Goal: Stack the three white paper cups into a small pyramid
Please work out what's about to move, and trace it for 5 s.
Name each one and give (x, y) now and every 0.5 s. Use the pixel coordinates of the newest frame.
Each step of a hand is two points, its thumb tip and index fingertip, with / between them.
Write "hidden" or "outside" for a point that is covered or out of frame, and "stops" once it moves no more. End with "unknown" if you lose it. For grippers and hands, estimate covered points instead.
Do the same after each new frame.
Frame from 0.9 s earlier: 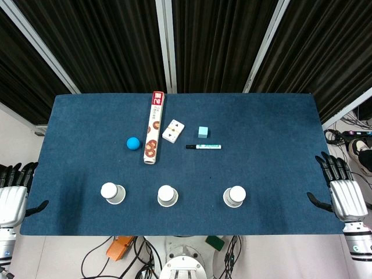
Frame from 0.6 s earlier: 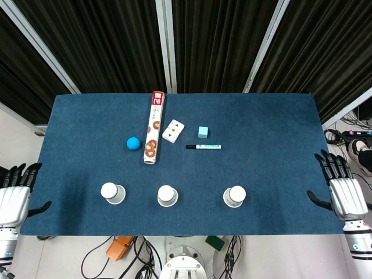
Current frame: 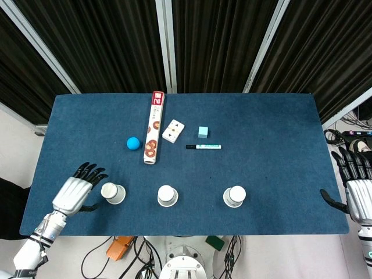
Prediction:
white paper cup: (113, 193) (113, 193) (113, 193) (127, 193) (142, 194) (148, 195) stops
white paper cup: (234, 196) (234, 196) (234, 196) (234, 196) (234, 196) (234, 196) (234, 196) (234, 196) (234, 196) (233, 194) (193, 183)
left robot hand: (97, 206)/(108, 176) (106, 204)/(116, 178) (104, 203)/(113, 180) (119, 202)/(128, 180) (134, 201)/(144, 180) (141, 202)/(150, 180) (135, 206)/(148, 177) (112, 197)/(119, 167) (98, 195)/(100, 165) (91, 194)/(93, 165) (85, 197)/(87, 168)
right robot hand: (321, 190)/(332, 152) (317, 189)/(327, 152) (316, 189)/(325, 152) (317, 189)/(327, 152) (319, 190)/(329, 153) (320, 191)/(330, 153) (304, 197)/(306, 159) (266, 206)/(255, 173) (245, 204)/(231, 180) (239, 201)/(228, 183) (203, 190)/(187, 173)

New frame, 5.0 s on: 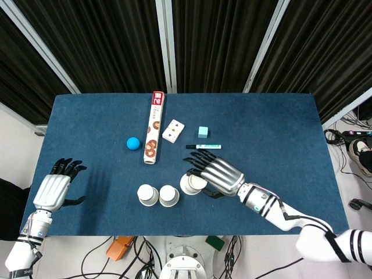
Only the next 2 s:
white paper cup: (193, 183) (157, 191) (153, 192) stops
left robot hand: (85, 197)/(87, 168) (83, 198)/(83, 168) (80, 198)/(80, 169) (77, 197)/(76, 168) (66, 191)/(62, 162)
right robot hand: (203, 190)/(187, 173) (164, 194)/(147, 178) (160, 196)/(141, 181) (170, 191)/(148, 170) (212, 169)/(195, 138)

